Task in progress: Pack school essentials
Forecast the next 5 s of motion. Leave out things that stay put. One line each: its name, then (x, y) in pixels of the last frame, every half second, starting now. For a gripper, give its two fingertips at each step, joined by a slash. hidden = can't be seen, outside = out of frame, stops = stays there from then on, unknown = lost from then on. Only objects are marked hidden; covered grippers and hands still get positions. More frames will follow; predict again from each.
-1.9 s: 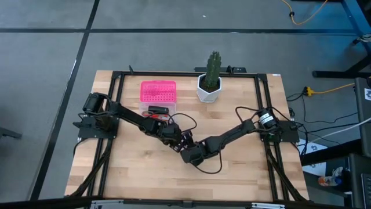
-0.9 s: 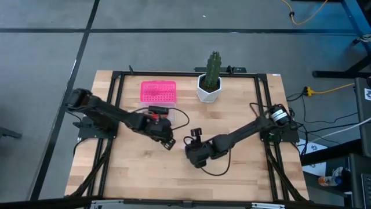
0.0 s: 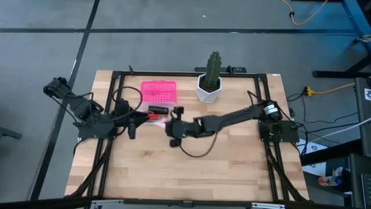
light pink sticky note pad: (163, 123) (155, 105) (165, 108) (169, 110) (170, 111) hidden hidden hidden hidden hidden hidden
robot's right gripper: (165, 124)/(165, 124) (158, 105)/(158, 104) (165, 107)/(166, 107) (171, 109)/(171, 108) (170, 110)/(171, 110) (169, 108)/(170, 107) (168, 108)/(169, 107) (164, 109)/(167, 107) (156, 113)/(161, 109) stops

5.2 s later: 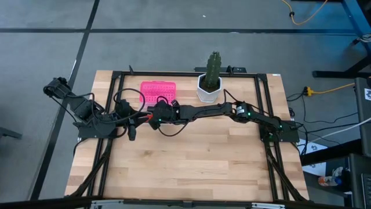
robot's right gripper: (156, 113)/(160, 109) (152, 112)/(157, 109) (151, 110)/(156, 107) (167, 105)/(172, 103) (169, 109)/(173, 106) (167, 115)/(170, 112) (165, 120)/(169, 117) (162, 115)/(165, 112) (162, 117)/(165, 113) (168, 114)/(171, 110) (183, 117)/(185, 113)

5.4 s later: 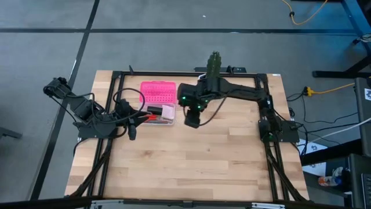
robot's left gripper: (147, 113)/(149, 117) (147, 113)/(149, 117) (147, 113)/(149, 117) (147, 113)/(149, 117) (147, 112)/(149, 116) (148, 108)/(150, 112) (148, 108)/(150, 111) (147, 108)/(149, 111) (148, 108)/(150, 111) (141, 115)/(143, 118) (141, 117)/(143, 120)
robot's right gripper: (189, 117)/(190, 112) (199, 112)/(200, 106) (204, 108)/(205, 102) (215, 104)/(216, 98) (227, 110)/(229, 106) (230, 113)/(231, 110) (228, 115)/(229, 112) (228, 116)/(228, 113) (227, 118)/(228, 115) stops

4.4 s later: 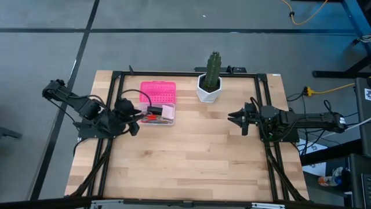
robot's left gripper: (142, 111)/(144, 114) (141, 117)/(143, 120) (145, 121)/(145, 124) (146, 119)/(146, 123) (150, 119)/(150, 123) stops
robot's right gripper: (228, 118)/(228, 115) (228, 119)/(228, 116) (228, 119)/(228, 116) (228, 119)/(228, 116) (228, 119)/(228, 116) (228, 123)/(228, 118) (229, 126)/(228, 121) stops

